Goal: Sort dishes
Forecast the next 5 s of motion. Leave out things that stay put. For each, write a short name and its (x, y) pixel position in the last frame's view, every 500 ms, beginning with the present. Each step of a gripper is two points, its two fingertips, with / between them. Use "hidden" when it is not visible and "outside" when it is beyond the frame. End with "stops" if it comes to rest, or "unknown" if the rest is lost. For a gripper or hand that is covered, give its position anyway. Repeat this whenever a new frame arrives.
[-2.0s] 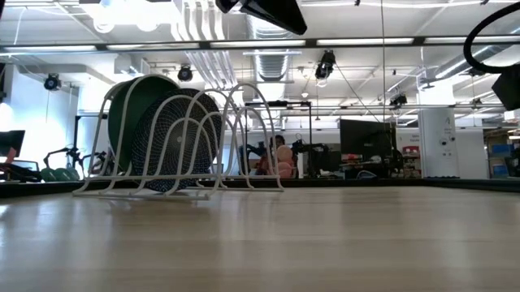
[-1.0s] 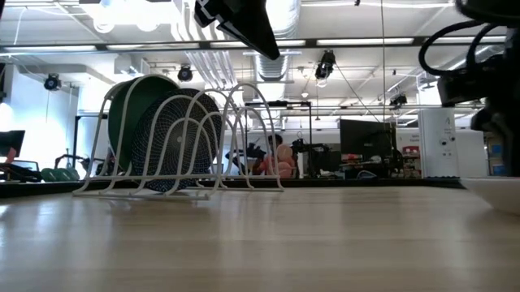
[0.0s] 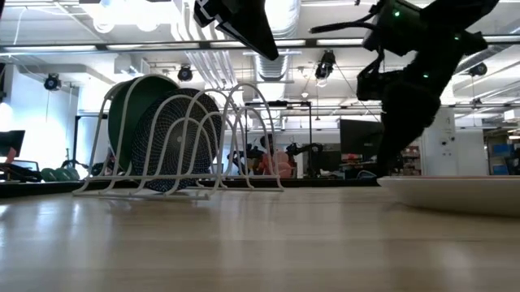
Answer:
robot's left gripper: (275, 59)/(275, 59) (303, 9)/(303, 9) (341, 11)/(341, 11) (365, 74)/(365, 74) (395, 127)/(395, 127) (422, 168)/(422, 168) (425, 175)/(425, 175) (424, 189)/(424, 189) (421, 196)/(421, 196) (424, 202)/(424, 202) (424, 202)/(424, 202)
robot's right gripper: (379, 166)/(379, 166) (376, 113)/(376, 113) (412, 92)/(412, 93) (445, 118)/(445, 118) (486, 149)/(485, 150) (500, 157)/(500, 162) (506, 158)/(504, 167) (515, 166)/(514, 176) (518, 171)/(518, 180) (516, 171)/(516, 183) (513, 178)/(514, 189)

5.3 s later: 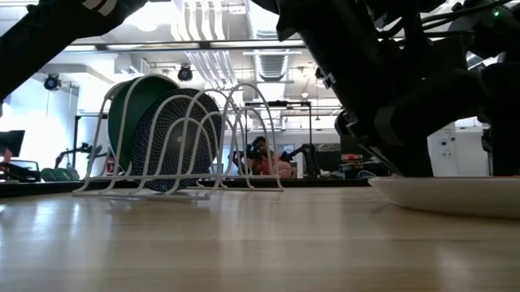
floral patterned plate: (474, 183) (474, 182) (473, 181) (472, 180) (471, 179) (471, 179) (468, 174) (466, 166) (470, 167) (466, 161) (462, 156)
robot's left gripper: (420, 206)/(420, 206) (420, 214)/(420, 214) (421, 215)/(421, 215) (423, 214)/(423, 214) (431, 203)/(431, 203) (433, 201)/(433, 201) (439, 181)/(439, 181) (441, 137)/(441, 137) (382, 125)/(394, 128) (380, 140)/(399, 141) (384, 146)/(403, 143)
robot's right gripper: (502, 169)/(503, 183) (509, 172)/(511, 186) (502, 163)/(504, 181) (501, 154)/(502, 172) (500, 160)/(502, 171) (494, 169)/(494, 170) (488, 160)/(488, 160) (480, 146)/(480, 146) (479, 147)/(479, 147) (462, 129)/(462, 129) (452, 125)/(452, 125)

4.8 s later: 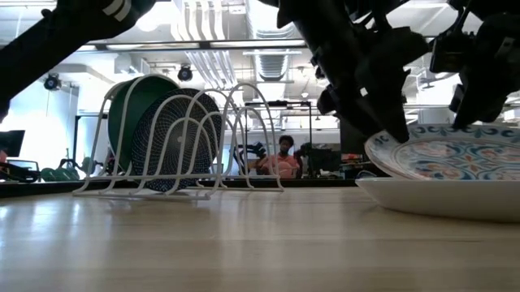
floral patterned plate: (464, 157) (463, 155) (474, 152) (477, 148) (479, 135) (479, 127) (478, 118) (474, 116) (458, 116) (452, 116) (449, 115)
robot's left gripper: (383, 144)/(402, 142) (396, 148)/(414, 140) (409, 157)/(420, 149) (413, 149)/(416, 146) (418, 137)/(421, 135) (416, 127)/(417, 126) (412, 113)/(413, 112) (410, 106)/(411, 106) (404, 90)/(404, 90) (399, 88)/(399, 88) (396, 89)/(397, 89)
robot's right gripper: (457, 127)/(457, 127) (443, 118)/(443, 118) (436, 113)/(436, 113) (434, 109)/(434, 109) (436, 87)/(434, 91) (436, 62)/(431, 76) (441, 40)/(437, 56) (447, 32)/(442, 49) (447, 32)/(442, 49) (472, 34)/(462, 55) (481, 48)/(462, 77)

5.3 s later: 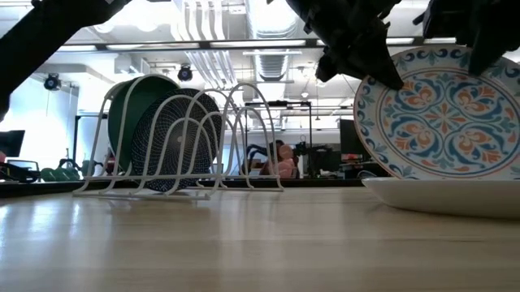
floral patterned plate: (447, 115) (447, 116) (437, 105) (424, 91) (411, 94) (379, 75) (324, 27) (267, 7) (224, 24) (208, 48) (205, 71)
robot's left gripper: (395, 89)/(395, 89) (396, 87)/(400, 85) (379, 75)/(391, 65) (392, 76)/(400, 69) (388, 79)/(390, 78) (363, 62)/(365, 61) (322, 12)/(323, 12) outside (213, 8)/(215, 7) (197, 36)/(199, 36) (197, 64)/(199, 64)
robot's right gripper: (474, 74)/(459, 96) (456, 98)/(454, 101) (446, 86)/(443, 88) (430, 66)/(427, 68) (429, 58)/(421, 68) (444, 11)/(431, 35) (446, 11)/(434, 34) (435, 28)/(423, 49) (432, 28)/(421, 50) stops

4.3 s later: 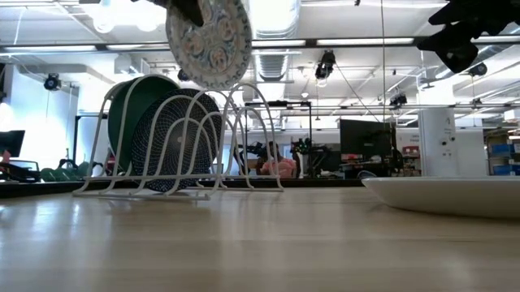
floral patterned plate: (210, 36) (207, 60) (203, 80) (199, 98) (195, 114) (192, 126) (192, 135) (193, 140) stops
robot's left gripper: (201, 24)/(203, 24) (197, 50)/(199, 50) (193, 75)/(195, 76) (191, 90)/(193, 90) (185, 105)/(187, 105) (182, 119)/(185, 119) (182, 124)/(184, 124) (183, 128)/(187, 128) (183, 129)/(186, 129) (183, 132)/(187, 132) (177, 133)/(192, 132)

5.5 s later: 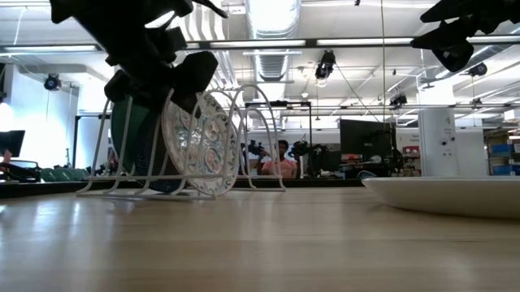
robot's left gripper: (183, 118)/(199, 117) (182, 118)/(199, 116) (179, 117)/(201, 115) (180, 109)/(202, 108) (178, 109)/(203, 108) (175, 110)/(199, 108) (181, 98)/(205, 95) (180, 98)/(205, 95) (183, 85)/(209, 82) (191, 63)/(215, 60) (247, 36)/(268, 25)
robot's right gripper: (422, 23)/(413, 46) (422, 23)/(413, 46) (422, 23)/(413, 46) (422, 23)/(413, 45) (422, 23)/(413, 46) (422, 23)/(413, 46) (422, 23)/(413, 46) (422, 23)/(413, 46) (422, 23)/(413, 46) (422, 24)/(413, 46) (443, 74)/(438, 93)

